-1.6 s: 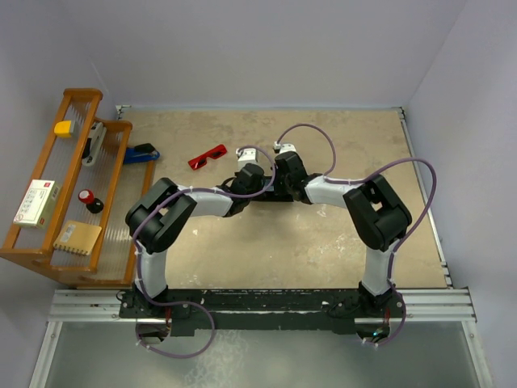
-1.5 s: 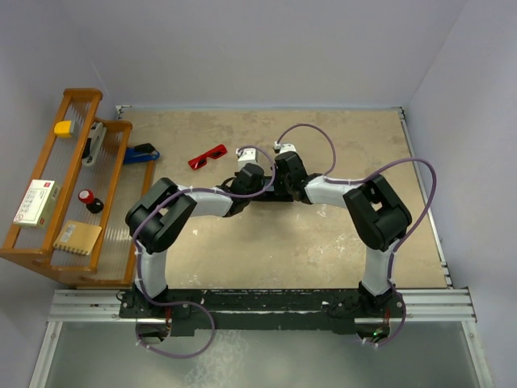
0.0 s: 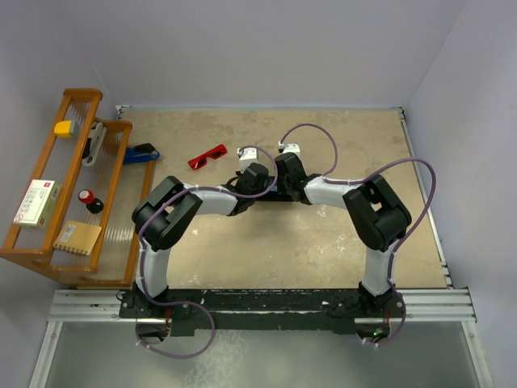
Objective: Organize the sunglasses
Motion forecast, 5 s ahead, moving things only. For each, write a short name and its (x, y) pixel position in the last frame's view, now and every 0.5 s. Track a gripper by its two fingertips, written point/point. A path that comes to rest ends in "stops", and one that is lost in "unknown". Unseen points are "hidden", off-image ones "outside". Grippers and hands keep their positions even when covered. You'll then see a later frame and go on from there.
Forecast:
robot's left gripper: (257, 183)/(258, 183) (257, 183)/(258, 183) (257, 183)/(258, 183) (256, 184)/(257, 184) (257, 185)/(258, 185) (257, 185)/(258, 185) (256, 180)/(259, 180) (255, 164)/(259, 164) (255, 166)/(256, 166) (258, 168)/(260, 168) (253, 180)/(254, 180)
robot's right gripper: (284, 184)/(284, 184) (287, 184)/(287, 184) (287, 185)/(287, 185) (282, 182)/(282, 182) (283, 184)/(283, 184) (281, 181)/(281, 181) (282, 183)/(282, 183) (284, 181)/(284, 181) (287, 200)/(287, 200) (286, 209)/(286, 209) (283, 203)/(283, 203)

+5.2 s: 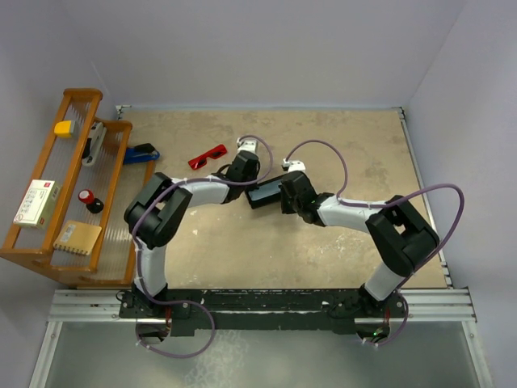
black glasses case: (268, 192) (271, 196) (274, 200) (275, 201) (274, 201) (276, 201) (277, 202) (279, 204) stops
light blue cloth: (267, 190) (269, 195) (272, 199) (273, 200) (273, 200) (274, 200) (274, 202) (275, 204) stops
robot's left gripper: (253, 181)/(254, 181) (256, 189)/(257, 189) (258, 197)/(259, 197) (260, 202)/(261, 203) (260, 204)/(261, 204) (259, 203)/(260, 203) (257, 205)/(258, 205) (258, 210)/(260, 210) (263, 215)/(264, 216) (261, 214)/(263, 214) (237, 193)/(242, 193)
robot's right gripper: (284, 203)/(284, 203) (290, 205)/(290, 205) (295, 205)/(295, 205) (297, 207)/(297, 207) (293, 201)/(293, 201) (297, 198)/(297, 198) (297, 197)/(297, 197) (298, 200)/(298, 200) (298, 202)/(298, 202) (298, 200)/(298, 200) (298, 193)/(298, 193)

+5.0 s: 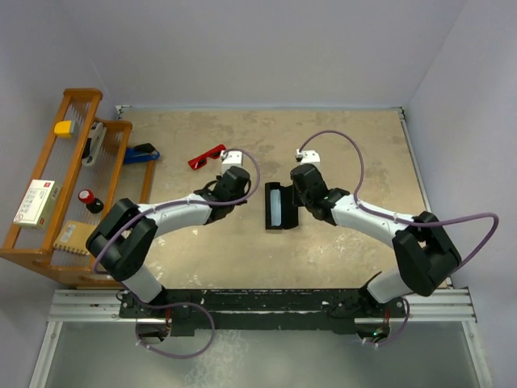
robot's left gripper: (237, 193)/(241, 193) (214, 158)/(224, 156) (194, 154)/(202, 152) (190, 150)/(196, 149) (194, 157)/(199, 156) (202, 162)/(207, 162) (199, 163)/(203, 163) (203, 155)/(209, 153) (210, 155)/(218, 152) stops
robot's right gripper: (298, 193)/(298, 193) (291, 193)/(293, 192) (291, 199)/(294, 199) (293, 202)/(295, 201) stops

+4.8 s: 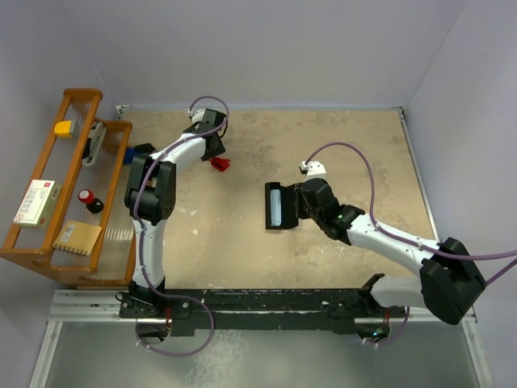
red sunglasses: (212, 158) (213, 157) (213, 156) (214, 156) (222, 157) (244, 169) (271, 190) (281, 197) (280, 200) (280, 203) (279, 205)
robot's left gripper: (209, 157)/(217, 153) (211, 156)/(215, 155) (212, 156)/(214, 155) (212, 156)/(214, 155) (220, 153)/(222, 152) (244, 164)/(246, 164) (271, 187)/(273, 187) (279, 192)/(281, 192) (280, 196)/(282, 195) (279, 200)/(281, 200) (278, 203)/(280, 203)
robot's right gripper: (296, 203)/(299, 202) (296, 203)/(299, 202) (296, 203)/(299, 202) (296, 203)/(299, 202) (300, 201)/(305, 201) (311, 205)/(318, 206) (318, 211)/(325, 212) stops

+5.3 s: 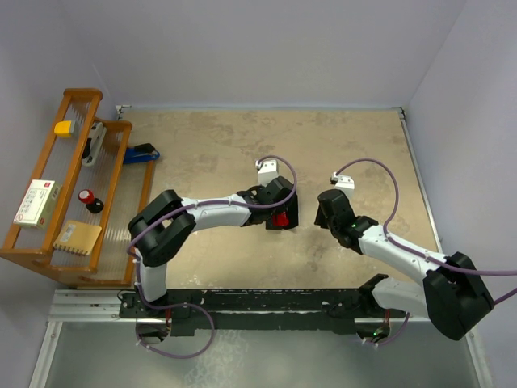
robot's left gripper: (277, 204)/(279, 204) (273, 205)/(279, 205) (278, 201)/(284, 201) (267, 196)/(268, 196) (258, 199)/(259, 199) (259, 203)/(261, 203) stops
robot's right gripper: (319, 213)/(326, 215) (319, 213)/(326, 215) (318, 214)/(326, 215) (315, 211)/(318, 211) (300, 200)/(300, 200) (289, 205)/(289, 205) (283, 205)/(283, 205) (279, 207)/(279, 207) (276, 205)/(276, 205) stops

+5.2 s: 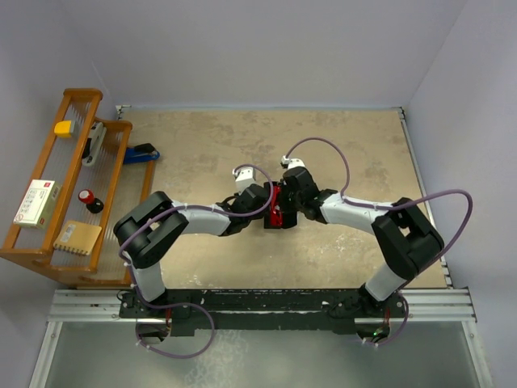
robot's right gripper: (280, 203)/(280, 203) (279, 203)/(279, 203) (276, 206)/(276, 206) (273, 207)/(273, 207) (275, 206)/(275, 206) (284, 197)/(284, 197) (303, 207)/(303, 207) (298, 212)/(298, 212) (289, 208)/(289, 208) (277, 204)/(277, 204) (273, 202)/(273, 202)

